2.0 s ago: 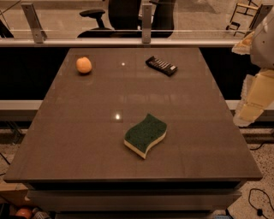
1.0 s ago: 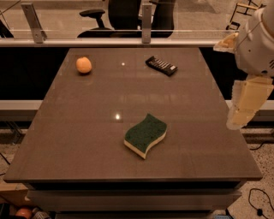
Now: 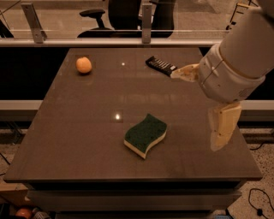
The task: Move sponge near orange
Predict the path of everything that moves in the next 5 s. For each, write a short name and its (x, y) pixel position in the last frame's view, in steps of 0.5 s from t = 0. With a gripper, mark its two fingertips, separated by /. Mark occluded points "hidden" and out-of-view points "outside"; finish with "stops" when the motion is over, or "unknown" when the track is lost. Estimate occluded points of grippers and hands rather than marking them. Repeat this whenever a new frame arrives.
green and yellow sponge: (146, 136) (146, 136) (146, 136) (146, 136) (146, 136) (146, 136) (146, 136) (146, 136) (149, 137) (154, 140) (160, 142)
robot gripper: (171, 76)/(214, 150) (154, 88)/(201, 159) (149, 92)/(197, 163) (143, 91)/(196, 158) (136, 92)/(193, 150) (128, 95)/(187, 144) (123, 104)/(181, 148) (124, 117)/(181, 155) (129, 125)/(179, 157) (137, 130)/(177, 156) (145, 136)/(175, 154)

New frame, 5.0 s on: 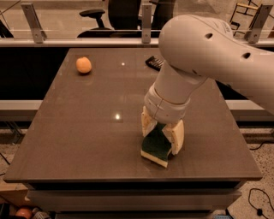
green and yellow sponge: (160, 142) (156, 137) (145, 121) (150, 107) (149, 95) (143, 82) (130, 73) (121, 70) (115, 69) (110, 69) (109, 71)
robot gripper: (145, 136)/(175, 154) (141, 131)/(170, 149) (131, 115)/(157, 133) (136, 103)/(161, 119) (136, 90)/(160, 106) (130, 77)/(154, 93) (118, 68)/(142, 82) (110, 66)/(133, 78) (104, 66)/(128, 77) (99, 66)/(122, 76) (99, 67)/(120, 78)

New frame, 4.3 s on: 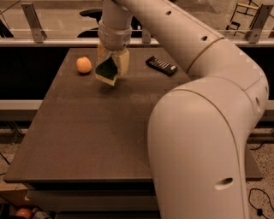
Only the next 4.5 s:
green and yellow sponge: (110, 68) (109, 70) (110, 72) (111, 73) (108, 72) (105, 69) (104, 71) stops
robot gripper: (99, 65)/(122, 75) (99, 67)/(121, 78) (100, 68)/(121, 80) (101, 68)/(121, 82) (98, 67)/(118, 81) (95, 65)/(115, 78) (94, 67)/(114, 80) (95, 68)/(114, 82) (95, 68)/(114, 82) (92, 67)/(112, 81)

